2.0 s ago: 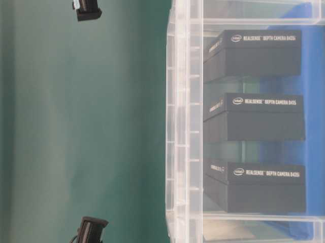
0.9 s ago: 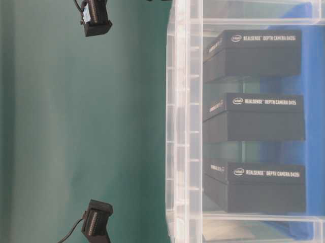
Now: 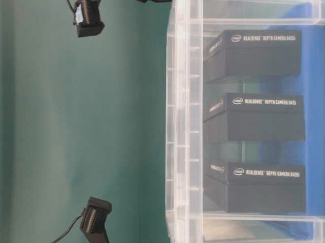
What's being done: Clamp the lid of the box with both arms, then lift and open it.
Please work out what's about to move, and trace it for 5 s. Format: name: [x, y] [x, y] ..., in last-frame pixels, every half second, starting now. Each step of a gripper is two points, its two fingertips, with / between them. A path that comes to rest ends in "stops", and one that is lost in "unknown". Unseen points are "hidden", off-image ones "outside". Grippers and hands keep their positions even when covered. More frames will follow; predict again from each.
clear plastic box lid: [177, 120] [177, 120] [175, 120] [164, 120] [152, 120] [145, 120] [143, 120] [143, 119] [150, 119] [158, 119] [196, 120]

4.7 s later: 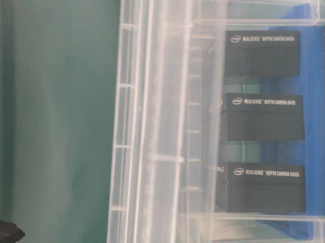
clear plastic box lid: [161, 119] [221, 121] [267, 121] [286, 121] [293, 121] hidden hidden hidden hidden hidden hidden
left gripper: outside outside outside outside outside outside outside outside outside [33, 186]/[40, 190] [42, 197]/[48, 201]

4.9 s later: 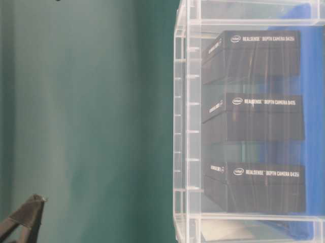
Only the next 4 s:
left gripper: [37, 195]/[43, 199] [64, 205]/[70, 208] [90, 212]/[95, 215] [90, 212]/[96, 215] [89, 214]/[95, 218] [88, 219]/[94, 222] [89, 225]/[95, 228] stops
right gripper: [57, 1]/[59, 0] outside outside outside [112, 6]/[118, 3] [115, 4]/[120, 1] stops

